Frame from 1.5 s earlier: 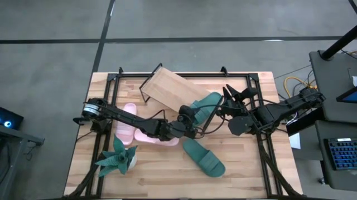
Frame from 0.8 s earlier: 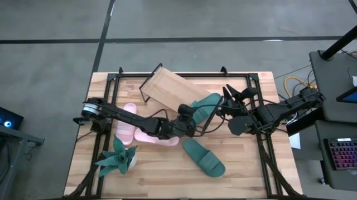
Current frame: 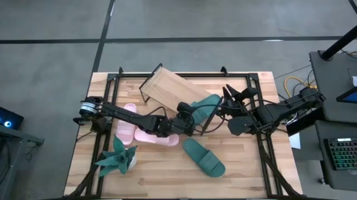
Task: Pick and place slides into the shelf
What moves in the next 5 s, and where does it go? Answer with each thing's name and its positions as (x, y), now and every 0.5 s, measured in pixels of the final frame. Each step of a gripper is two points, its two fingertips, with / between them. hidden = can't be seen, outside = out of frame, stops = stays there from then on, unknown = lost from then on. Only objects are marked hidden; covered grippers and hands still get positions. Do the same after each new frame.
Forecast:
robot's left gripper: (196, 106)/(194, 112) (193, 106)/(193, 106) (191, 103)/(191, 103) (191, 105)/(191, 105) (194, 110)/(194, 110) (196, 112)/(196, 112) (199, 111)/(199, 117) (200, 109)/(200, 117) (200, 110)/(199, 118) (201, 113)/(200, 121) (202, 114)/(200, 123)

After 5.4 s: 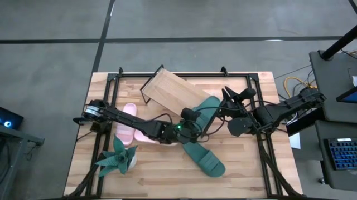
teal slide sandal: (204, 114) (204, 115) (204, 117) (204, 117) (204, 116) (203, 114) (201, 111) (203, 107) (205, 104) stops
robot's left gripper: (200, 113)/(198, 122) (200, 113)/(197, 123) (199, 115)/(195, 125) (199, 111)/(197, 122) (198, 114)/(196, 121) (195, 110)/(195, 110) (194, 108)/(194, 108) (194, 103)/(194, 103) (198, 106)/(198, 106) (199, 106)/(199, 106) (200, 104)/(201, 108)

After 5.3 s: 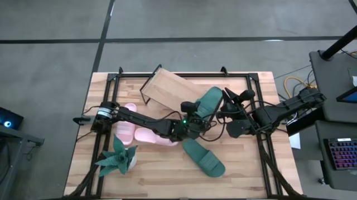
teal slide sandal: (207, 106) (208, 107) (208, 110) (208, 112) (208, 114) (208, 114) (209, 117) (210, 120) (209, 120) (207, 114) (205, 104)
wooden shelf with black frame: (181, 98) (182, 99) (182, 101) (182, 102) (182, 103) (182, 103) (183, 104) stops
robot's left gripper: (199, 102)/(201, 110) (200, 104)/(201, 112) (202, 107)/(202, 115) (201, 110)/(201, 119) (202, 112)/(201, 121) (202, 111)/(201, 121) (203, 113)/(201, 122) (204, 117)/(202, 128) (202, 112)/(199, 123) (199, 114)/(198, 115) (197, 108)/(197, 108)
robot's right gripper: (223, 90)/(225, 88) (223, 90)/(225, 88) (223, 90)/(225, 88) (223, 90)/(225, 88) (219, 96)/(221, 94) (223, 109)/(223, 106) (225, 107)/(225, 104) stops

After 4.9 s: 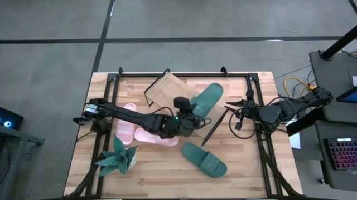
teal slide sandal: (205, 103) (205, 106) (206, 111) (207, 116) (207, 120) (206, 123) (203, 122) (197, 118) (191, 110) (188, 101) (185, 101)
robot's left gripper: (196, 105)/(196, 105) (197, 108)/(197, 108) (198, 112)/(199, 113) (200, 113)/(201, 121) (200, 118)/(199, 127) (199, 119)/(196, 129) (197, 110)/(195, 120) (190, 104)/(187, 113) (181, 96)/(178, 105) (176, 95)/(176, 96) (175, 98)/(175, 99)

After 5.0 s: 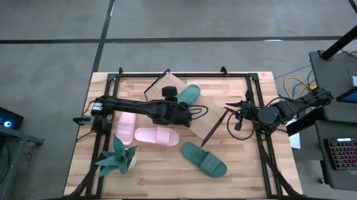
teal slide sandal: (185, 101) (186, 104) (185, 105) (186, 105) (186, 105) (186, 104) (186, 104) (186, 104) (186, 105) (190, 108) (199, 109)
robot's left gripper: (175, 99)/(175, 100) (175, 97)/(175, 110) (172, 100)/(171, 114) (178, 106)/(176, 118) (177, 106)/(176, 115) (177, 106)/(176, 116) (177, 109)/(177, 113) (178, 111)/(178, 111) (179, 108)/(179, 109) (185, 108)/(185, 108) (191, 110)/(191, 110)

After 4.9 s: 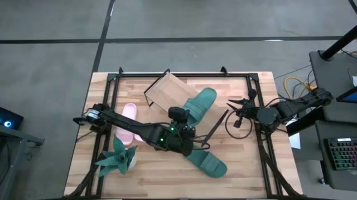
teal slide sandal: (198, 108) (203, 113) (206, 116) (205, 118) stops
robot's left gripper: (189, 110)/(189, 110) (197, 120)/(197, 120) (198, 120)/(198, 120) (198, 122)/(198, 122) (200, 124)/(200, 124) (202, 125)/(202, 128) (202, 129)/(201, 136) (182, 124)/(183, 133) (159, 116)/(163, 125) (154, 115)/(157, 123) (155, 116)/(159, 125)
robot's right gripper: (227, 102)/(228, 100) (232, 99)/(233, 97) (234, 99)/(235, 97) (233, 99)/(235, 97) (233, 99)/(234, 97) (234, 100)/(235, 98) (234, 100)/(235, 98) (233, 99)/(234, 97) (218, 114)/(219, 112) (213, 145)/(213, 139) (218, 170)/(218, 162)

